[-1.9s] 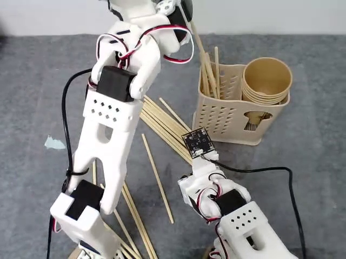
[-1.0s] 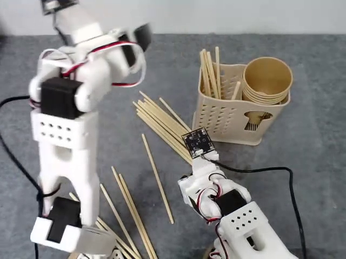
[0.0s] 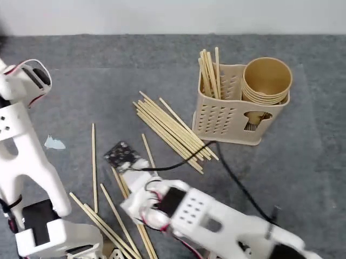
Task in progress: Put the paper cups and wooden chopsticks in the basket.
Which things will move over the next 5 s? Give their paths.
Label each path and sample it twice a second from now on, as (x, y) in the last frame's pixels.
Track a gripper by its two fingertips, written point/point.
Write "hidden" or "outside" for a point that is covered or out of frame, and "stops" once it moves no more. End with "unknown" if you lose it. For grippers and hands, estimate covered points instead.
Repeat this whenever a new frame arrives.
wooden chopstick: (132, 213) (132, 213) (138, 212) (159, 196) (170, 155) (196, 103) (222, 51) (221, 62) (213, 89) stops
wooden chopstick: (139, 219) (139, 219) (146, 219) (167, 204) (175, 160) (199, 108) (223, 56) (223, 65) (217, 90) stops
left gripper: (36, 87)/(45, 84) (36, 87)/(45, 84) (36, 87)/(45, 85) (36, 87)/(45, 85) (36, 88)/(46, 86) (37, 91)/(49, 89) (38, 94)/(52, 92) (42, 101)/(58, 98) (48, 110)/(65, 104) (68, 138)/(89, 132) (81, 148)/(101, 145)
right gripper: (130, 204)/(142, 195) (123, 208)/(136, 201) (129, 205)/(135, 200) (146, 183)/(151, 179) (161, 145)/(167, 141) (190, 89)/(196, 87) (218, 34)/(226, 32) (211, 67)/(224, 63) (195, 122)/(215, 115) (177, 158)/(191, 149) (164, 168)/(177, 160)

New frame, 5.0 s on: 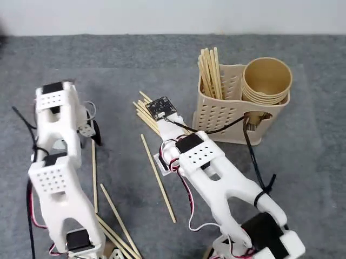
wooden chopstick: (158, 179) (158, 179) (158, 179) (159, 178) (162, 176) (175, 145) (215, 79) (235, 49) (221, 74) (211, 90) (211, 90)
wooden chopstick: (95, 168) (96, 166) (89, 161) (78, 152) (73, 140) (60, 119) (58, 106) (57, 101) (63, 88) (96, 63) (146, 34)
left gripper: (81, 148)/(101, 145) (88, 142)/(96, 140) (81, 137)/(86, 135) (68, 130)/(72, 128) (61, 116)/(65, 114) (42, 90)/(47, 88) (38, 79)/(42, 76) (37, 75)/(42, 72) (45, 65)/(49, 62) (75, 42)/(80, 39) (119, 10)/(124, 8)
right gripper: (164, 168)/(177, 160) (158, 172)/(170, 165) (153, 171)/(163, 166) (149, 165)/(156, 162) (149, 159)/(154, 156) (162, 118)/(167, 116) (213, 52)/(220, 51) (237, 28)/(244, 28) (224, 47)/(244, 42) (195, 104)/(217, 99) (175, 154)/(188, 153)

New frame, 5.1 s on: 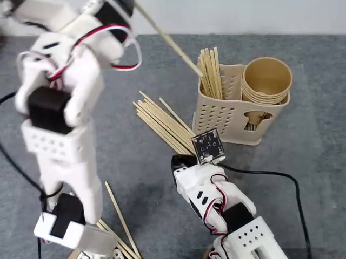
wooden chopstick: (156, 28) (191, 41) (207, 86) (210, 95) stops
wooden chopstick: (102, 228) (102, 228) (102, 228) (102, 228) (102, 228) (102, 228) (102, 228) (102, 228) (102, 227) (104, 226) (107, 210)
left gripper: (129, 2)/(133, 0) (169, 13)/(172, 11) (179, 23)/(189, 15) (174, 35)/(201, 26) (102, 73)/(119, 69) (67, 135)/(79, 132) (65, 183)/(75, 181) (70, 200)/(88, 196) (75, 206)/(97, 200) (82, 205)/(99, 201) (89, 186)/(97, 184)
right gripper: (175, 156)/(187, 156) (177, 156)/(188, 156) (177, 156)/(188, 156) (177, 159)/(189, 158) (180, 165)/(189, 163) (181, 167)/(190, 165) (180, 166)/(189, 163) stops

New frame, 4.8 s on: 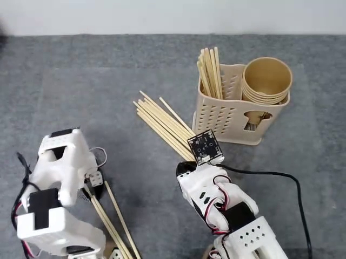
wooden chopstick: (124, 224) (135, 220) (141, 217) stops
wooden chopstick: (106, 224) (107, 190) (106, 148) (114, 94) (160, 43) (194, 54) (209, 103) stops
wooden chopstick: (116, 234) (120, 229) (123, 227) stops
left gripper: (90, 201)/(98, 199) (88, 164)/(94, 161) (87, 121)/(91, 118) (94, 68)/(98, 65) (137, 19)/(142, 15) (176, 19)/(185, 15) (177, 38)/(207, 27) (118, 57)/(145, 47) (98, 107)/(116, 100) (77, 156)/(86, 152) (79, 161)/(88, 158)
right gripper: (180, 164)/(189, 162) (180, 164)/(189, 162) (180, 164)/(189, 162) (180, 165)/(189, 162) (180, 167)/(189, 165) (180, 168)/(189, 165) (180, 168)/(189, 165) (180, 167)/(189, 164) (179, 163)/(188, 160) (178, 158)/(188, 155) (171, 150)/(181, 144)

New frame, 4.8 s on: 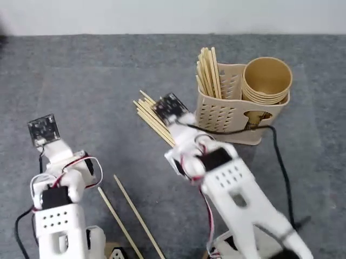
wooden chopstick: (170, 143) (170, 143) (170, 143) (164, 148) (161, 154) (154, 125) (183, 80) (225, 44) (226, 54) (216, 79) (211, 94)
wooden chopstick: (169, 139) (169, 139) (169, 139) (164, 145) (161, 151) (154, 120) (185, 77) (227, 43) (227, 52) (218, 77) (212, 92)
left gripper: (82, 163)/(91, 160) (75, 158)/(83, 155) (67, 152)/(75, 150) stops
right gripper: (176, 154)/(185, 148) (164, 144)/(174, 138) (152, 135)/(163, 127) (150, 140)/(159, 133) (149, 146)/(155, 140) (148, 122)/(153, 117) (170, 65)/(181, 62) (221, 11)/(233, 9) (225, 20)/(237, 19) (214, 55)/(232, 51) (194, 100)/(214, 94)

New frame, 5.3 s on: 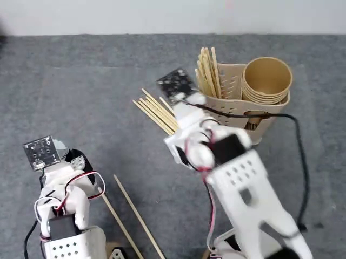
wooden chopstick: (165, 129) (163, 131) (161, 133) (159, 135) (156, 140) (152, 147) (147, 156) (145, 159) stops
wooden chopstick: (170, 131) (169, 132) (167, 133) (165, 135) (161, 140) (159, 146) (158, 153) (155, 148) (164, 117) (202, 70) (226, 52)
wooden chopstick: (171, 128) (171, 129) (170, 130) (169, 132) (165, 138) (164, 142) (163, 147) stops
right gripper: (174, 137)/(190, 129) (168, 136)/(183, 128) (161, 136)/(175, 127) (156, 136)/(168, 127) (153, 140)/(164, 133) (151, 145)/(160, 138) (149, 150)/(156, 144) (147, 146)/(152, 141) (159, 115)/(164, 111) (198, 57)/(204, 55) (224, 27)/(233, 26)

